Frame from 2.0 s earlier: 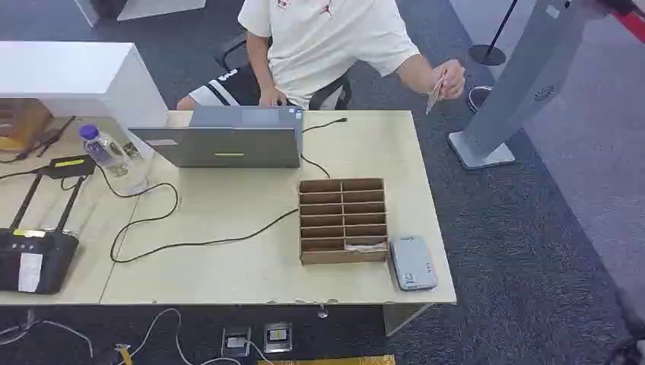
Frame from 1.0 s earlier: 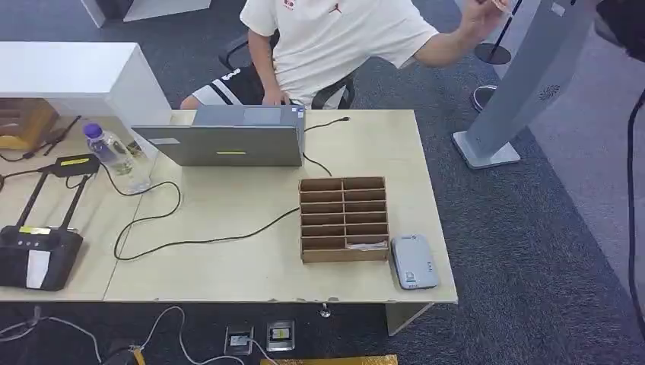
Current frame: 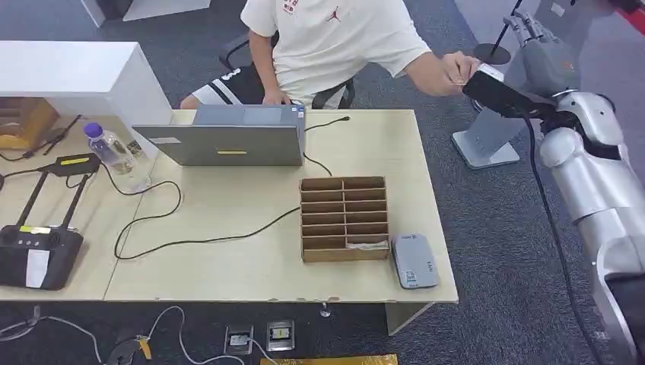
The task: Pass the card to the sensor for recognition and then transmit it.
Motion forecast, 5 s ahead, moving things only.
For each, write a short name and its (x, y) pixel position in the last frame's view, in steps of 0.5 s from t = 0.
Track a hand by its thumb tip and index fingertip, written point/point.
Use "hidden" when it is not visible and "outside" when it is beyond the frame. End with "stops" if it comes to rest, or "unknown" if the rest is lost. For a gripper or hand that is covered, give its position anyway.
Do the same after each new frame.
printed ID card: (483, 65) (492, 64) (488, 89) (466, 153) (444, 217) (434, 228) (424, 239) (414, 250) (412, 250) (412, 250) (422, 235)
robot hand: (506, 77)/(508, 21) (502, 65)/(505, 36) (491, 83)/(494, 70) (470, 143)/(472, 131) (450, 204)/(450, 193) (440, 219)/(439, 208) (430, 234)/(428, 224) (420, 249)/(417, 240) (419, 251)/(415, 243) (419, 252)/(415, 244) (426, 235)/(420, 228)
human hand on the left: (288, 101)/(279, 107) (288, 101)/(279, 107) (283, 102)/(274, 108) (271, 104)/(262, 110) (258, 107)/(249, 113) (258, 107)/(249, 113) (257, 107)/(248, 113) (257, 107)/(248, 113) (257, 107)/(248, 113) (257, 107)/(248, 113) (276, 109)/(270, 116)
human hand on the right: (462, 78)/(472, 68) (448, 76)/(460, 67) (430, 89)/(442, 82) (405, 122)/(414, 120) (380, 155)/(386, 158) (380, 159)/(388, 163) (381, 162)/(390, 167) (381, 165)/(392, 171) (347, 149)/(354, 156) (355, 149)/(362, 156) (357, 138)/(364, 141)

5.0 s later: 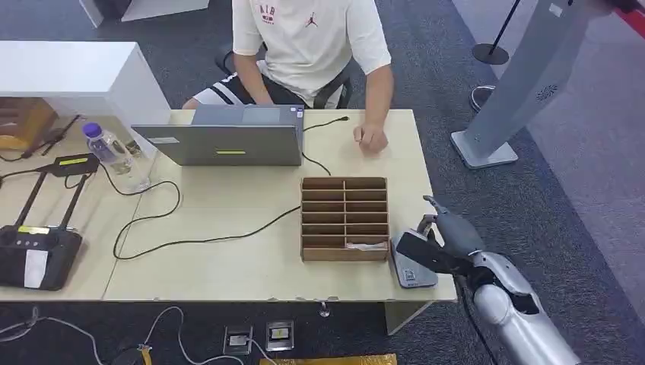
printed ID card: (422, 235) (438, 173) (453, 111) (427, 92) (402, 107) (369, 120) (373, 128) stops
robot hand: (426, 235)/(420, 228) (440, 168)/(436, 161) (455, 102)/(451, 95) (430, 88)/(423, 81) (411, 101)/(408, 83) (406, 81)/(415, 32) (405, 104)/(424, 33) (414, 185)/(405, 130) (408, 219)/(396, 159) (403, 238)/(387, 176) (398, 239)/(395, 170)
human hand on the left: (276, 109)/(270, 116) (276, 109)/(270, 116) (275, 110)/(269, 116) (275, 110)/(269, 116) (275, 110)/(269, 116) (277, 110)/(271, 116) (276, 110)/(270, 116) (277, 110)/(271, 116) (285, 101)/(279, 107) (282, 96)/(277, 102) (240, 97)/(229, 107)
human hand on the right: (357, 138)/(364, 141) (385, 131)/(396, 129) (414, 123)/(428, 117) (421, 100)/(431, 96) (396, 112)/(407, 107) (366, 117)/(375, 116) (370, 119)/(380, 118) (372, 112)/(384, 113) (355, 108)/(355, 118) (332, 119)/(327, 128) (319, 136)/(314, 142)

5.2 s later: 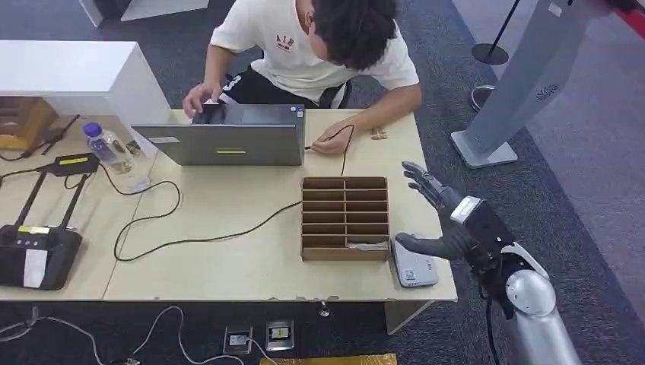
gray laptop: (222, 138) (222, 138) (222, 138) (222, 138) (222, 138) (222, 138) (221, 138) (218, 138) (209, 139) (201, 139) (201, 139)
robot hand: (396, 237)/(403, 163) (398, 260)/(405, 188) (405, 257)/(399, 193) (400, 248)/(388, 188) (389, 245)/(377, 185) (390, 239)/(384, 176) (412, 229)/(409, 171) (419, 223)/(431, 157) (407, 240)/(409, 168) (390, 269)/(368, 200) (383, 270)/(369, 208)
human hand on the left: (215, 99)/(200, 111) (213, 105)/(192, 122) (221, 107)/(198, 122) (223, 108)/(199, 122) (225, 109)/(199, 122) (227, 110)/(200, 122) (228, 111)/(201, 122) (225, 107)/(196, 122) (223, 94)/(201, 107) (234, 82)/(224, 91) (277, 96)/(274, 104)
human hand on the right: (317, 141)/(312, 147) (314, 140)/(307, 146) (315, 142)/(308, 148) (316, 142)/(310, 149) (316, 142)/(311, 149) (316, 142)/(311, 149) (315, 141)/(309, 148) (310, 141)/(304, 149) (304, 138)/(300, 149) (318, 135)/(321, 148) (395, 138)/(404, 142)

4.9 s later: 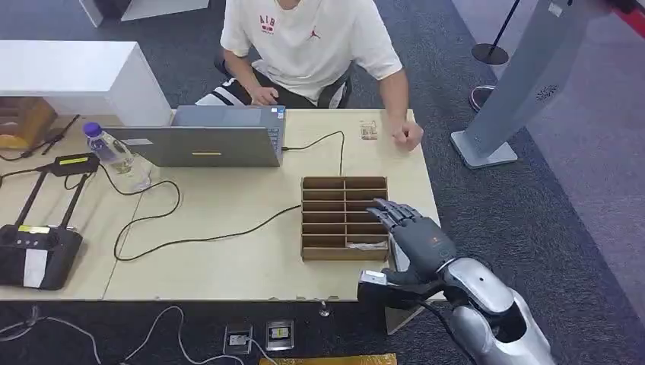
key card with picture: (367, 245) (367, 245) (367, 245) (367, 245) (367, 245) (367, 245) (367, 245) (367, 245) (368, 247) (378, 232) (422, 164)
robot hand: (383, 271)/(368, 209) (384, 267)/(372, 206) (385, 264)/(375, 205) (383, 266)/(372, 207) (382, 268)/(371, 209) (381, 264)/(372, 217) (380, 259)/(373, 227) (379, 254)/(375, 236) (380, 247)/(374, 239) (389, 230)/(384, 221) (434, 156)/(427, 149)
human hand on the right: (395, 137)/(405, 141) (394, 140)/(402, 145) (393, 142)/(399, 148) (391, 142)/(398, 148) (391, 142)/(398, 148) (391, 142)/(398, 148) (392, 142)/(398, 149) (392, 142)/(398, 149) (390, 137)/(395, 143) (380, 115)/(383, 125) (385, 112)/(393, 130)

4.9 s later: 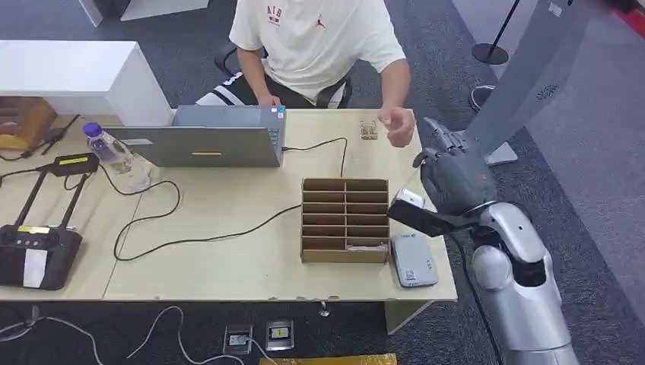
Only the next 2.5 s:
key card with picture: (412, 178) (448, 119) (436, 107) (396, 108) (336, 60) (300, 32)
robot hand: (423, 170)/(415, 163) (464, 109)/(458, 101) (445, 97)/(442, 85) (426, 110)/(424, 86) (476, 63)/(496, 32) (506, 35)/(539, 0)
human hand on the left: (279, 102)/(273, 108) (279, 102)/(273, 108) (280, 102)/(274, 108) (282, 93)/(277, 99) (288, 47)/(289, 54) (291, 19)/(295, 27)
human hand on the right: (381, 118)/(389, 131) (405, 97)/(412, 120) (429, 107)/(438, 102) (390, 113)/(400, 108) (340, 81)/(341, 84) (310, 62)/(305, 70)

